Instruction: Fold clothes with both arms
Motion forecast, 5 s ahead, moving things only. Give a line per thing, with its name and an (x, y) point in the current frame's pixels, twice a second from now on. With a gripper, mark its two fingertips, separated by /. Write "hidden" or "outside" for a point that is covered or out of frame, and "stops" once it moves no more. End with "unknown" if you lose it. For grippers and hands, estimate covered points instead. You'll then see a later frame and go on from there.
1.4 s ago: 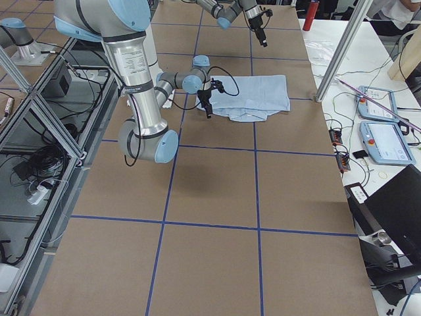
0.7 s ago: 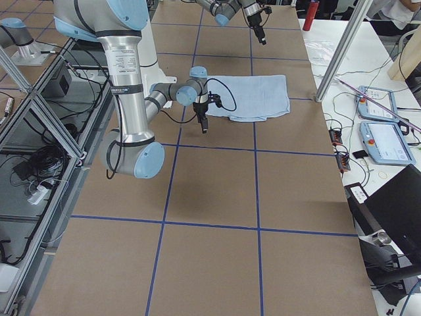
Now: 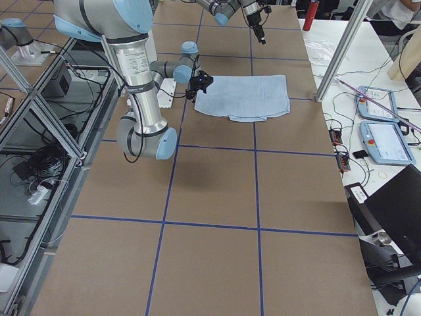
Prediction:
robot's left gripper: (261, 43)/(264, 45) (260, 44)/(263, 46) (260, 45)/(263, 47) (260, 45)/(262, 47) (259, 45)/(262, 47) (259, 46)/(262, 48) (258, 47)/(261, 48) (256, 49)/(259, 51) (226, 65)/(231, 66) (201, 75)/(207, 78) (197, 77)/(202, 80)
robot's right gripper: (205, 94)/(195, 103) (203, 98)/(190, 104) (206, 101)/(193, 107) (206, 103)/(193, 108) (204, 105)/(192, 109) (204, 105)/(194, 109) (202, 106)/(199, 107) (202, 104)/(202, 104) (202, 101)/(202, 101) stops

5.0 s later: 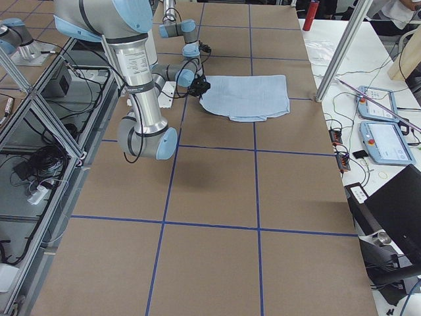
light blue shirt: (245, 97) (239, 95) (234, 94) (230, 92) (236, 94) (241, 95) (246, 96) stops
robot's left gripper: (196, 77)/(202, 80) (199, 79)/(200, 80) (196, 72)/(196, 72) (192, 56)/(192, 56) (221, 55)/(221, 55) (248, 63)/(248, 63) (262, 69)/(262, 69) (268, 71)/(270, 72) (268, 64)/(273, 67) (263, 47)/(264, 50) (260, 21)/(257, 25)
robot's right gripper: (201, 100)/(201, 100) (201, 100)/(201, 100) (198, 98)/(198, 98) (194, 87)/(194, 87) (223, 83)/(223, 83) (255, 89)/(255, 89) (267, 95)/(266, 95) (275, 97)/(271, 101) (286, 99)/(276, 109) (285, 133)/(281, 148) (278, 172)/(278, 191)

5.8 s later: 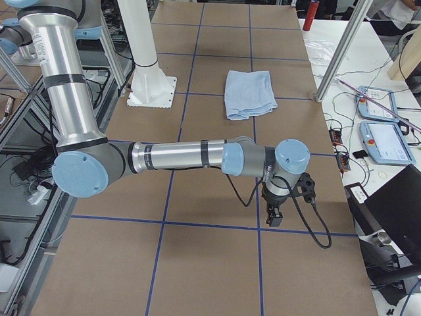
robot's right gripper: (264, 197)/(269, 221) (258, 196)/(263, 221) (254, 192)/(258, 216) (250, 181)/(255, 204) (240, 176)/(246, 198) (241, 169)/(248, 190) stops

